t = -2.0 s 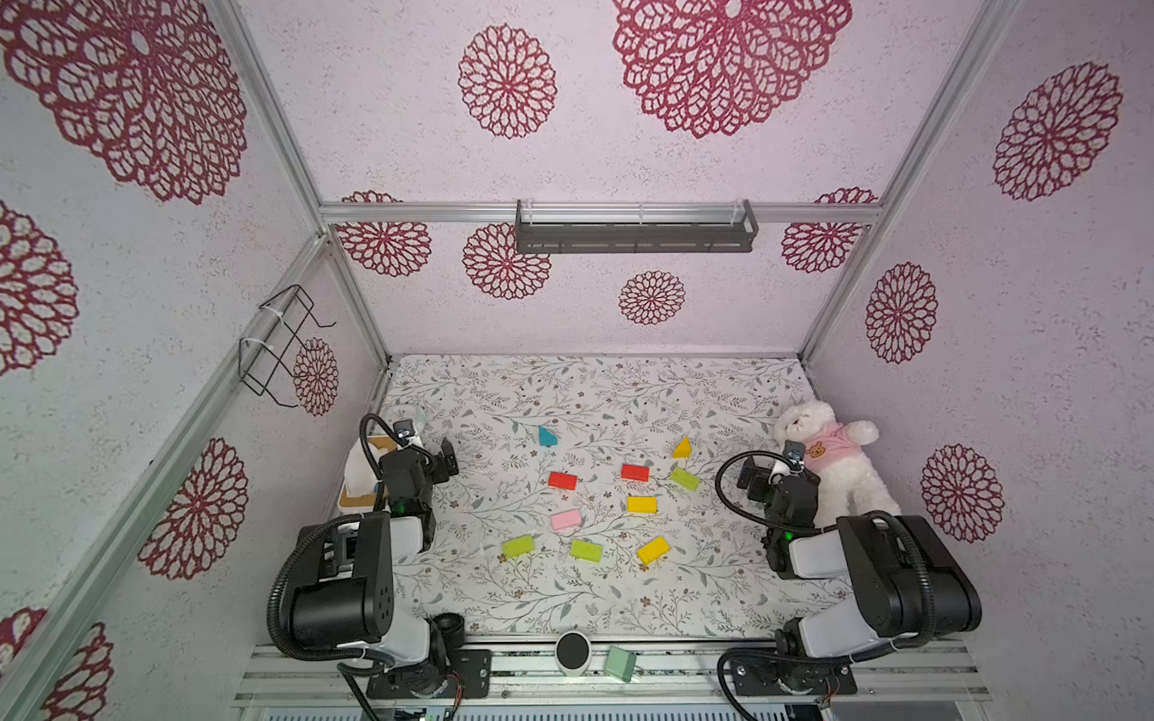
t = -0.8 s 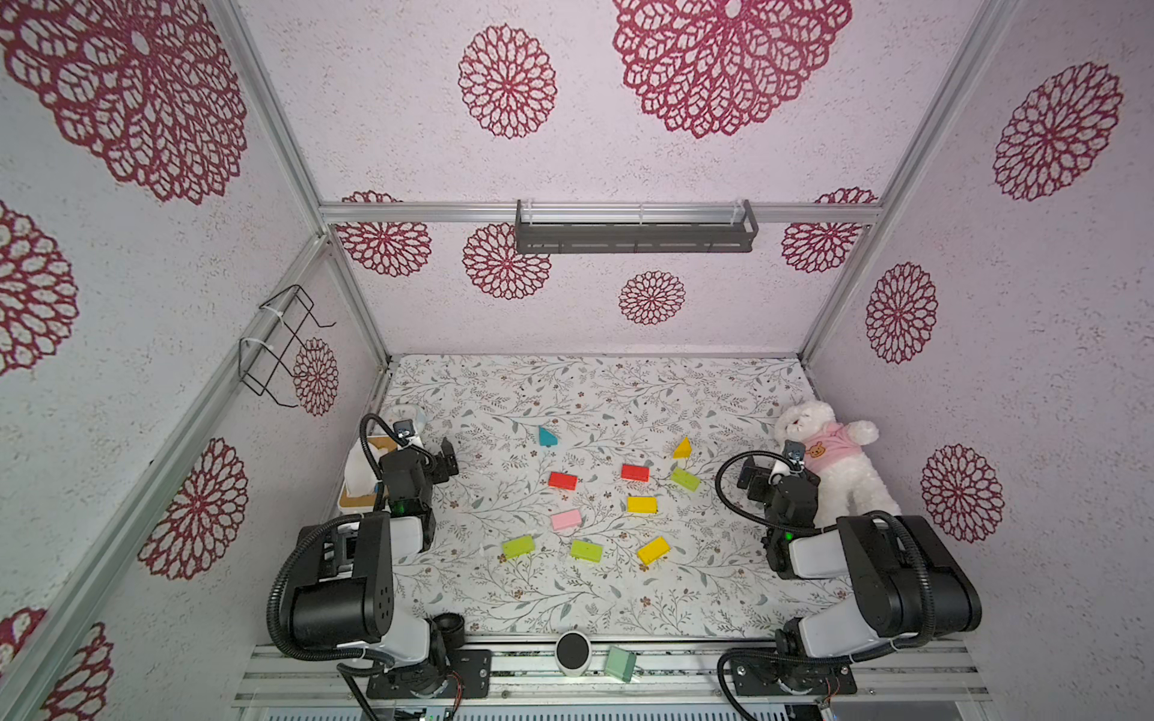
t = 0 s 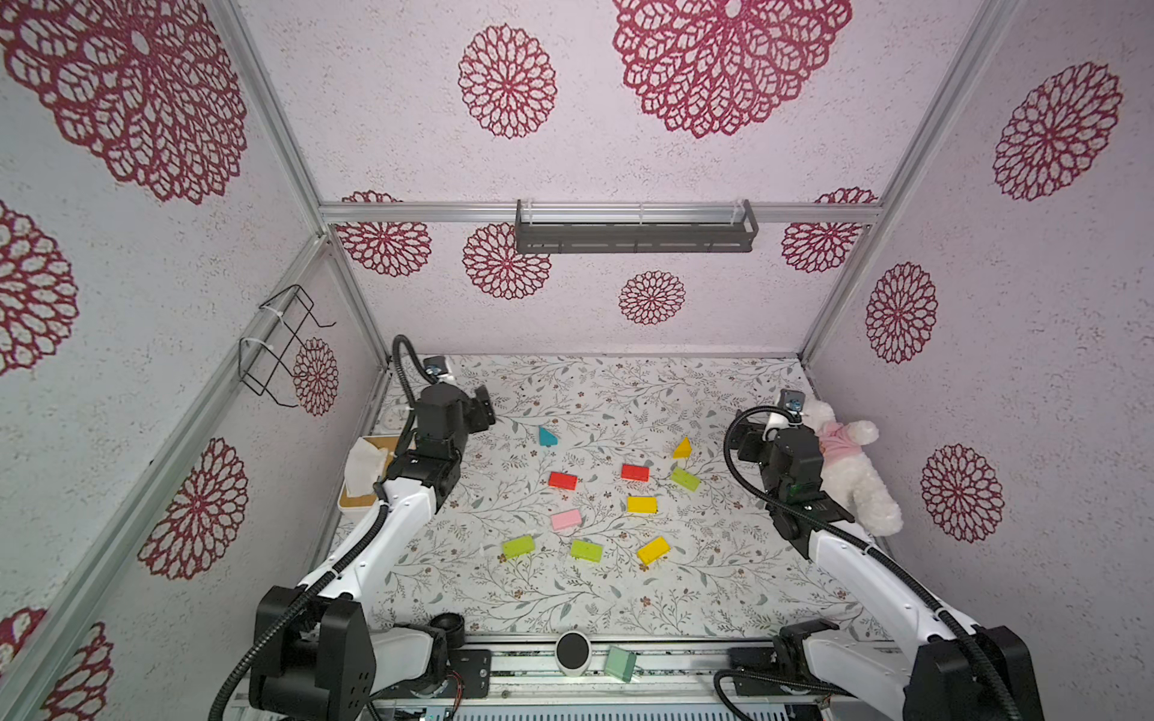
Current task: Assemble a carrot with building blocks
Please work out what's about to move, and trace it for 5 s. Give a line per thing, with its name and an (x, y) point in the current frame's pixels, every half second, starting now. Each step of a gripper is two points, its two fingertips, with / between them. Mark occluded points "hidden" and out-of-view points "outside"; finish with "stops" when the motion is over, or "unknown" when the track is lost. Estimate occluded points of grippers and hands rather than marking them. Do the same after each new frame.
red rectangular block: (563, 481) hidden hidden hidden hidden hidden hidden hidden hidden hidden (602, 467)
robot's left gripper: (444, 397)/(482, 389) (533, 459)/(566, 462) (552, 474)/(584, 480) (548, 478)/(579, 482) (551, 478)/(578, 484) (557, 472)/(583, 478) (562, 468)/(588, 474) (576, 466)/(602, 471) (583, 467)/(609, 471) (588, 469)/(620, 473) (567, 474)/(597, 473)
robot's right gripper: (738, 413)/(783, 420) (698, 456)/(739, 457) (687, 460)/(726, 462) (685, 462)/(724, 464) (684, 464)/(722, 466) (684, 464)/(722, 466) (685, 462)/(724, 464) (685, 461)/(724, 463) (677, 461)/(713, 462) (654, 476)/(685, 476) (644, 469)/(662, 470)

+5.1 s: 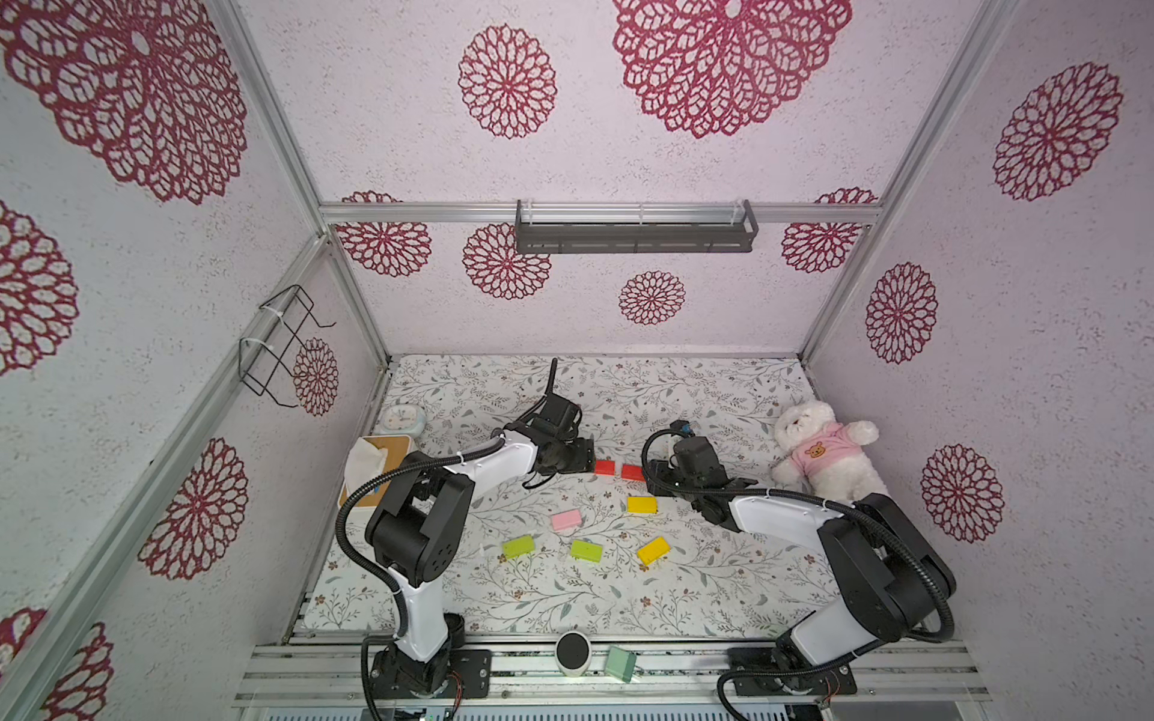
robot's right gripper: (642, 470)/(659, 472) (639, 473)/(652, 475) (635, 475)/(647, 476) (633, 472)/(649, 474) (629, 463)/(644, 464) (630, 463)/(645, 464) (633, 467)/(650, 468) (628, 468)/(644, 468) (622, 466)/(639, 466) stops

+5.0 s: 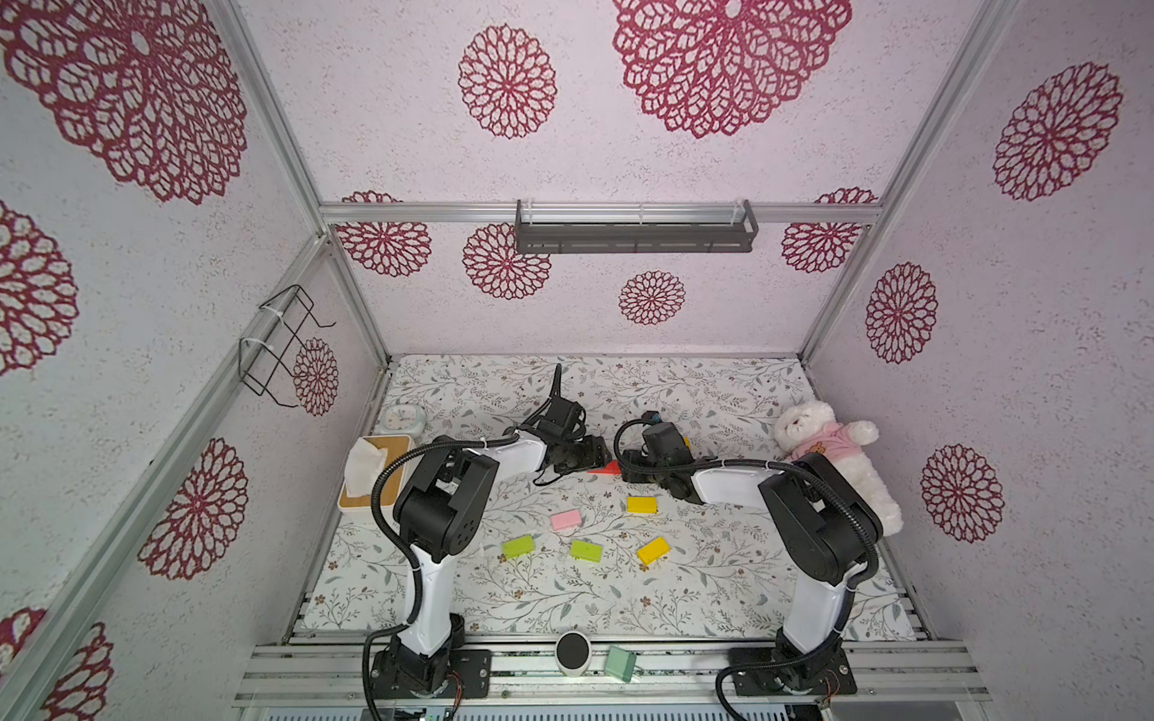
teal triangular block: hidden hidden hidden hidden (546, 436) (548, 438) (555, 440) (566, 442) hidden (575, 445) (575, 445)
robot's left gripper: (585, 463)/(610, 458) (566, 449)/(592, 443) (521, 430)/(552, 425) (528, 432)/(558, 429) (533, 436)/(562, 434) (540, 438)/(565, 436) (549, 440)/(571, 439) (559, 444)/(580, 443) stops
robot's right gripper: (619, 462)/(640, 462) (623, 451)/(645, 452) (630, 442)/(653, 443) (637, 449)/(660, 451) stops

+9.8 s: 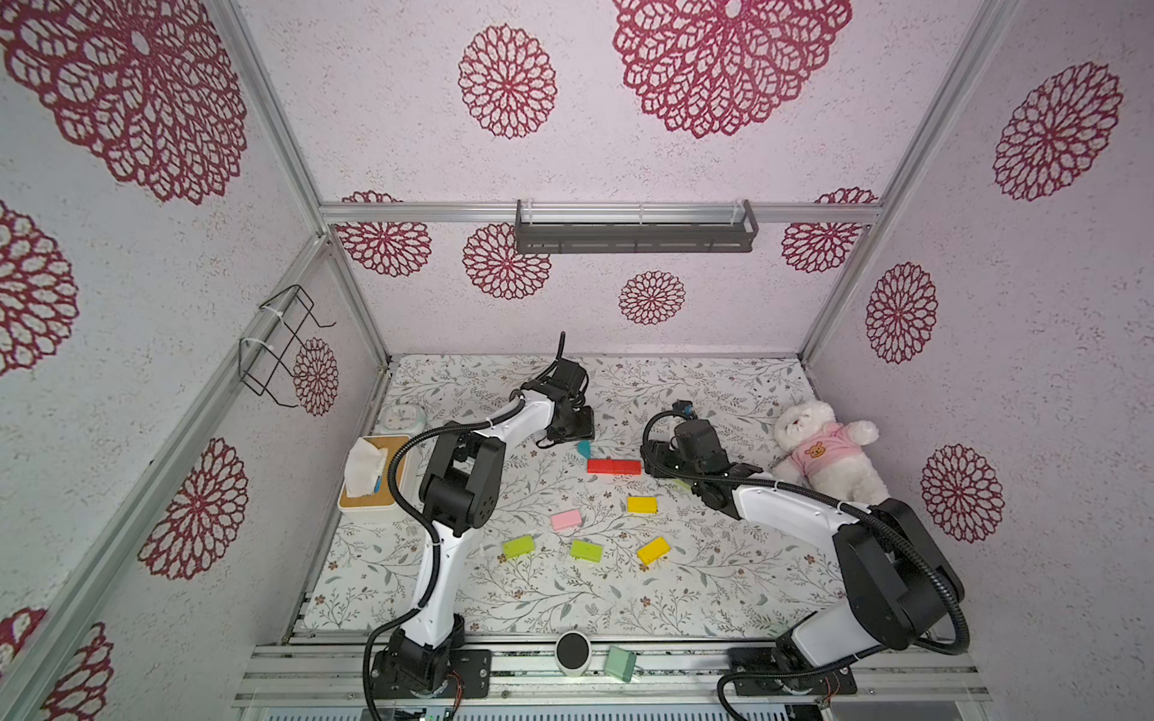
orange-yellow triangular block: hidden hidden hidden (683, 449) hidden hidden hidden hidden (658, 454) stops
robot's right gripper: (642, 449)/(665, 450) (642, 449)/(666, 450) (644, 452)/(668, 454) (673, 438)/(701, 443) (672, 444)/(697, 447) (674, 441)/(690, 443) (670, 445)/(686, 448) (659, 449)/(674, 453) (653, 441)/(666, 445) stops

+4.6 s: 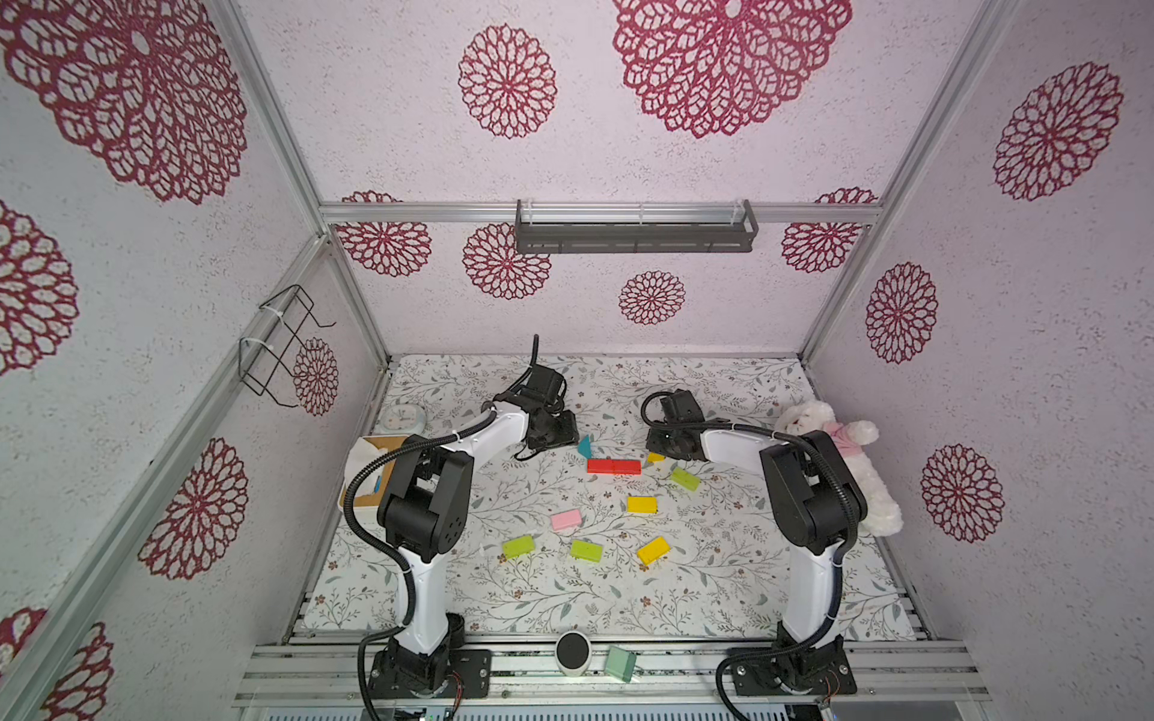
robot's right gripper: (650, 440)/(661, 444) (647, 439)/(657, 443) (643, 440)/(651, 443) (641, 439)/(650, 443) (639, 441)/(648, 444) (640, 442)/(648, 446) (640, 441)/(655, 447) (654, 447)/(656, 448) (646, 464)/(648, 464) stops

